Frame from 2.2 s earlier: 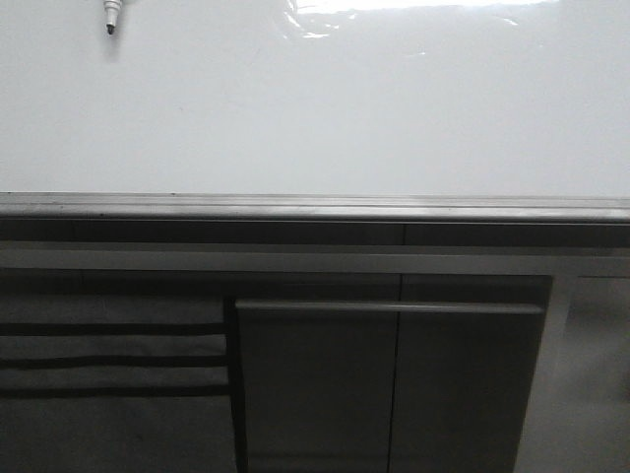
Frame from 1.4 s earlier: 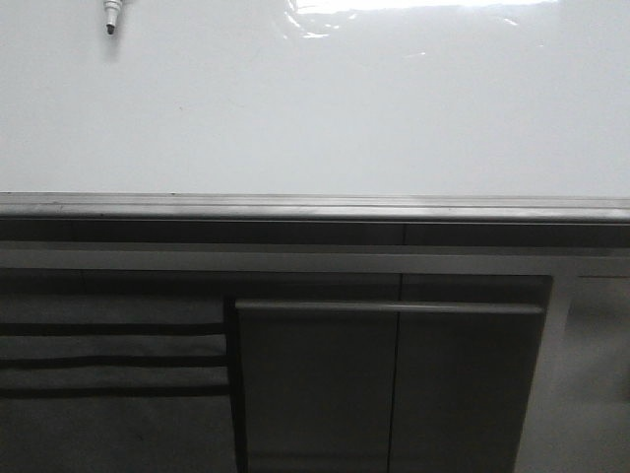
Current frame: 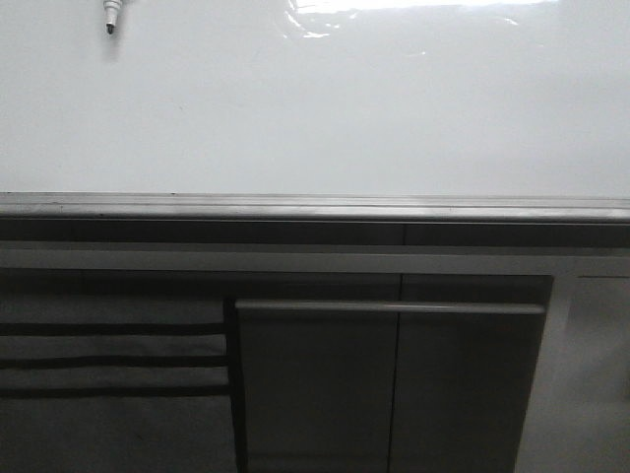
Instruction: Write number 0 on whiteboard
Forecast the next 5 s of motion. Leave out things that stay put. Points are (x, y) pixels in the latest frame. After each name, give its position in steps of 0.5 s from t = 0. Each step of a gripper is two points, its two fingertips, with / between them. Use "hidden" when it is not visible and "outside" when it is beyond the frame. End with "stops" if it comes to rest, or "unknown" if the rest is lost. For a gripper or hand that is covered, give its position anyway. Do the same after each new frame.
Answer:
white marker with taped red magnet: (112, 12) (112, 12) (112, 12) (112, 12) (112, 12) (112, 12) (110, 14) hidden (137, 13) (252, 48) (263, 44)
left gripper: outside outside outside outside outside (143, 5)/(102, 2) (134, 8)/(102, 2) outside (119, 56)/(97, 27) (192, 136)/(173, 75) (203, 132)/(184, 71)

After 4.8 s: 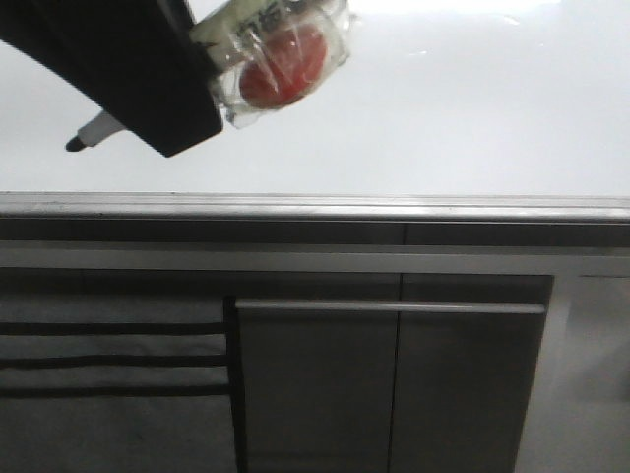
white marker with taped red magnet: (254, 49) (276, 35) (251, 16) (244, 12) (238, 9) (240, 5) (244, 6) (537, 10) (517, 59) (448, 73) (449, 88)
left gripper: (195, 138)/(177, 77) (215, 122)/(195, 63) (204, 85)/(187, 35) (209, 71)/(191, 25) (214, 57)/(194, 14) (222, 57)/(193, 9) outside outside outside outside outside
right gripper: outside outside outside outside outside outside outside (604, 8)/(622, 12) (532, 69)/(563, 81) (458, 79)/(482, 89) (460, 91)/(485, 100)

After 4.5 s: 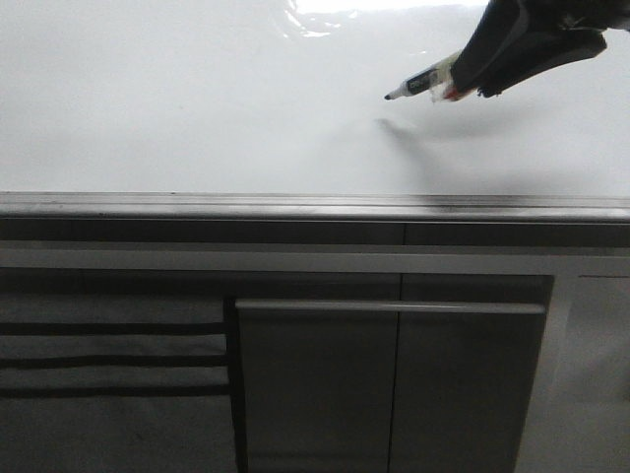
white marker with taped red magnet: (448, 73) (449, 88) (451, 103) (444, 82) (433, 48) (394, 14) (315, 22) (304, 16) (300, 14) (300, 11) (300, 6)
left gripper: outside outside outside outside outside (108, 35)/(90, 5) (233, 73)/(233, 10) (244, 65)/(234, 13) (248, 57)/(233, 13) (252, 49)/(235, 9) (260, 39)/(241, 4)
right gripper: (458, 79)/(482, 89) (460, 91)/(485, 100) (462, 103)/(487, 111) (455, 81)/(480, 89) (452, 46)/(475, 54) (454, 9)/(466, 10) (402, 22)/(381, 3) (386, 15)/(368, 1) (381, 12)/(363, 0) (384, 10)/(368, 0) (388, 6)/(376, 0)

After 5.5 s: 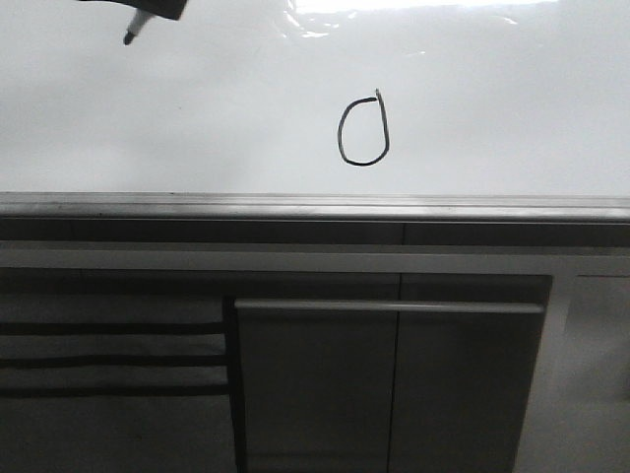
white marker with taped red magnet: (143, 15) (118, 30) (132, 39) (131, 41) (128, 49) stops
left gripper: (177, 10)/(143, 2) (160, 32)/(128, 59) (177, 51)/(138, 73) (177, 54)/(140, 74) (178, 61)/(151, 82) (140, 20)/(118, 16) outside outside outside outside outside

